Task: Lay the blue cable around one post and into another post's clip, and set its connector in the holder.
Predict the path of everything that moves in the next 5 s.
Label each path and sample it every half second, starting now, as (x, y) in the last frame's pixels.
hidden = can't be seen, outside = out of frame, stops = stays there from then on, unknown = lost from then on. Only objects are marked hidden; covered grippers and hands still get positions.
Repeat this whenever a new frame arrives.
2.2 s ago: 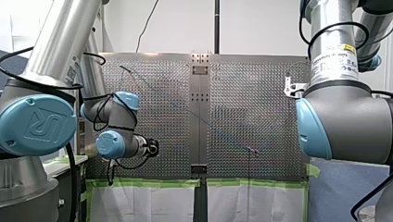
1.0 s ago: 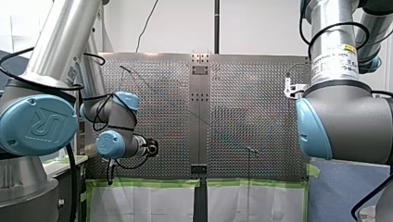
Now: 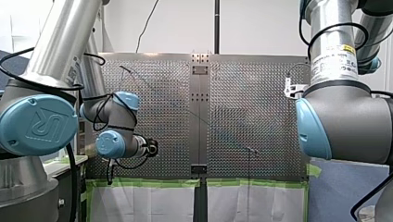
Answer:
robot's right gripper: (293, 93) (292, 93) (294, 93) (294, 93) (296, 93) (300, 94) (304, 94) (309, 94) (315, 95) (317, 94) (301, 94)

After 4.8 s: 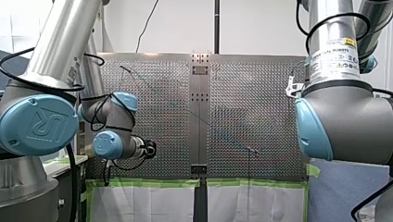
robot's left gripper: (155, 150) (153, 151) (154, 150) (154, 149) (155, 148) (154, 149) (154, 150) (155, 148) (155, 147) (161, 141) (158, 142)
robot's right gripper: (309, 91) (293, 100) (276, 107) (262, 110) (250, 116) (236, 117) (223, 121) (222, 129) (232, 133) (219, 134) (219, 135)

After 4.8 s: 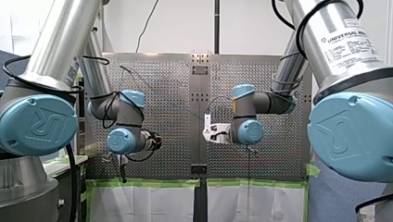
robot's left gripper: (158, 141) (156, 145) (157, 144) (157, 137) (157, 133) stops

